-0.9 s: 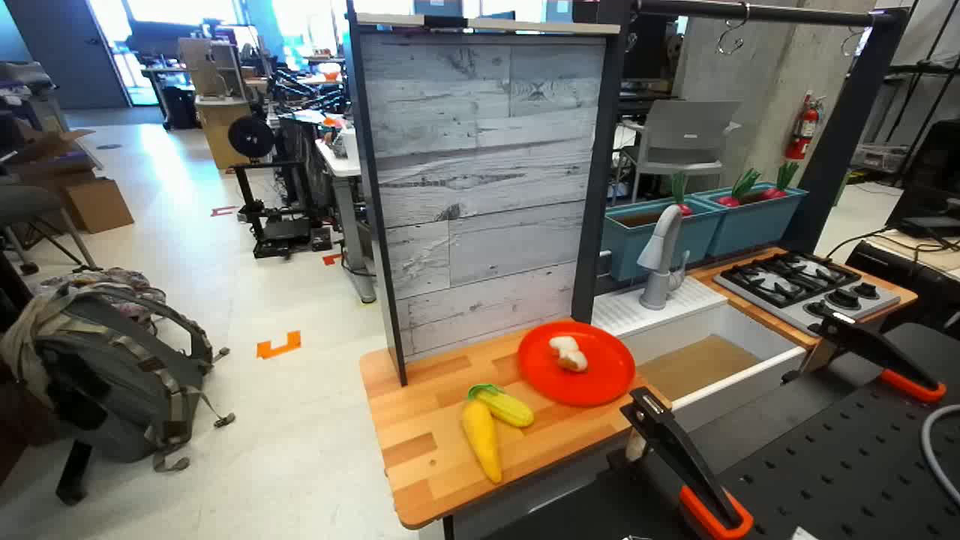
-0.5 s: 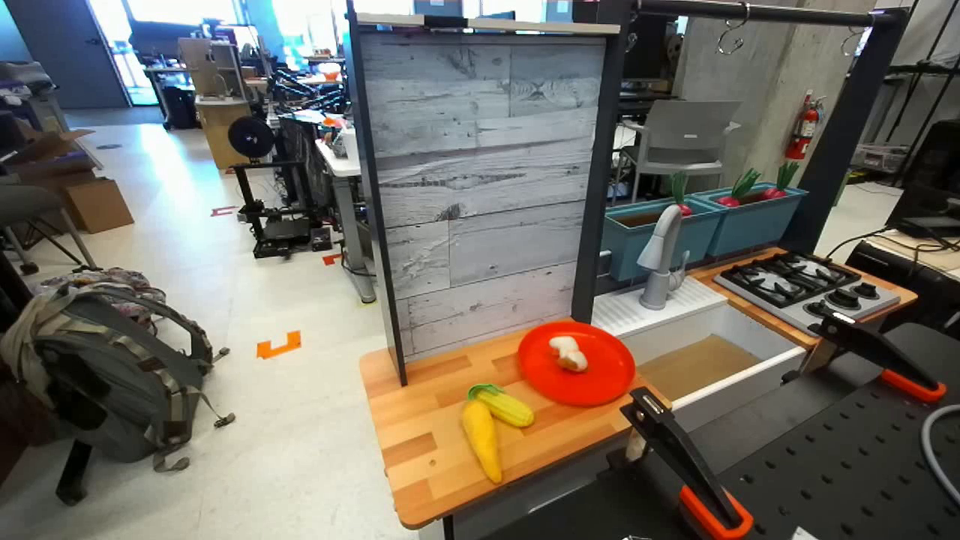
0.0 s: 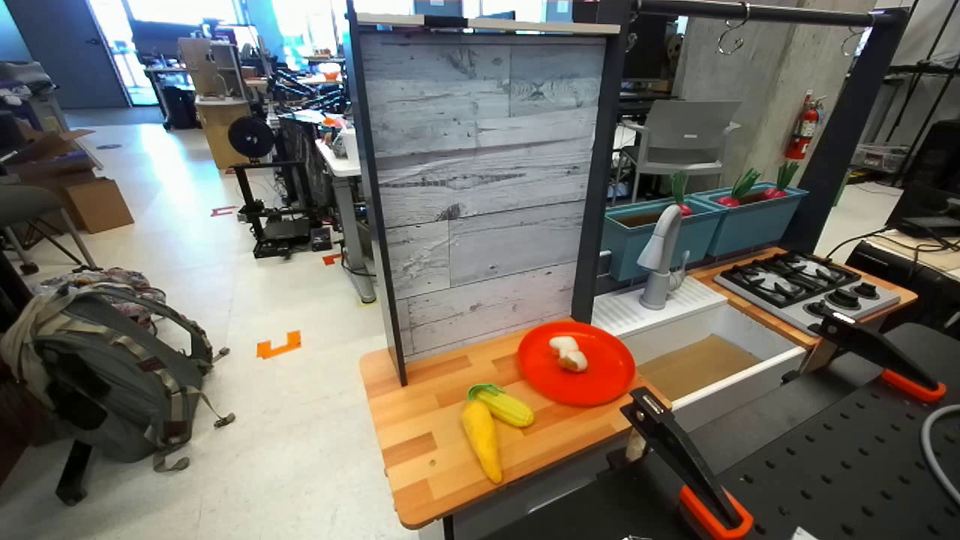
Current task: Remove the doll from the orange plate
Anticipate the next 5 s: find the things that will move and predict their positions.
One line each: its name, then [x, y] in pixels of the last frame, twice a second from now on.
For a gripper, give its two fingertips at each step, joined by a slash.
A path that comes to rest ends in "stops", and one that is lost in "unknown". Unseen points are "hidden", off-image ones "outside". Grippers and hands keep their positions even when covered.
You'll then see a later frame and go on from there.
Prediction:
gripper: outside outside outside [824, 133]/[757, 132] [727, 207]/[664, 200] [660, 247]/[601, 241] [620, 276]/[565, 271] [612, 304]/[559, 300] [610, 325]/[558, 323] [606, 342]/[555, 341] [589, 352]/[557, 351]

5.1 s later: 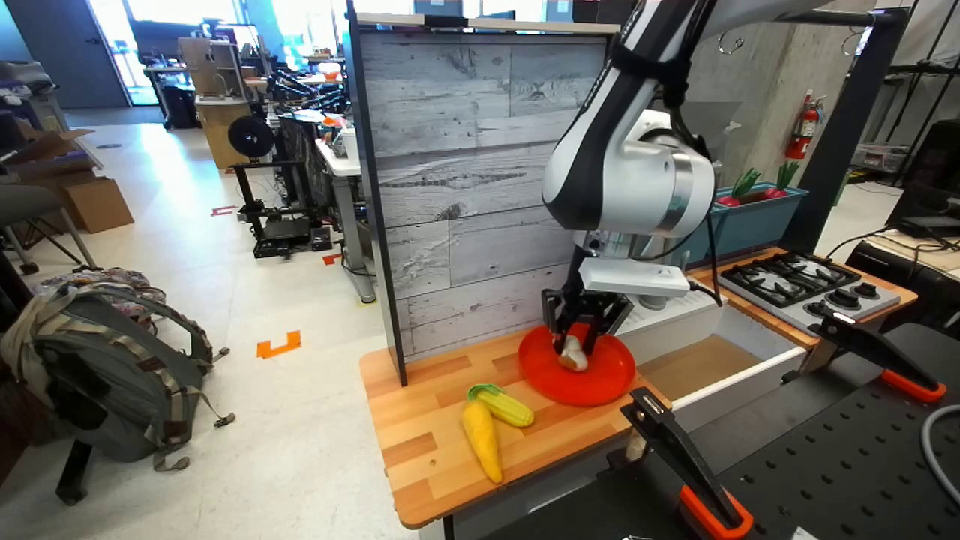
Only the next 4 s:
small white and brown plush doll: [571, 354] [570, 351] [559, 346] [526, 338] [504, 341] [497, 339] [497, 341] [496, 346] [482, 353]
gripper: [586, 352]/[558, 352] [574, 350]/[567, 350] [565, 343]/[559, 343] [529, 335]/[522, 335] [507, 337]/[501, 338] [501, 336]/[495, 336] [499, 340]/[493, 340] [501, 344]/[495, 344] [510, 351]/[486, 352]

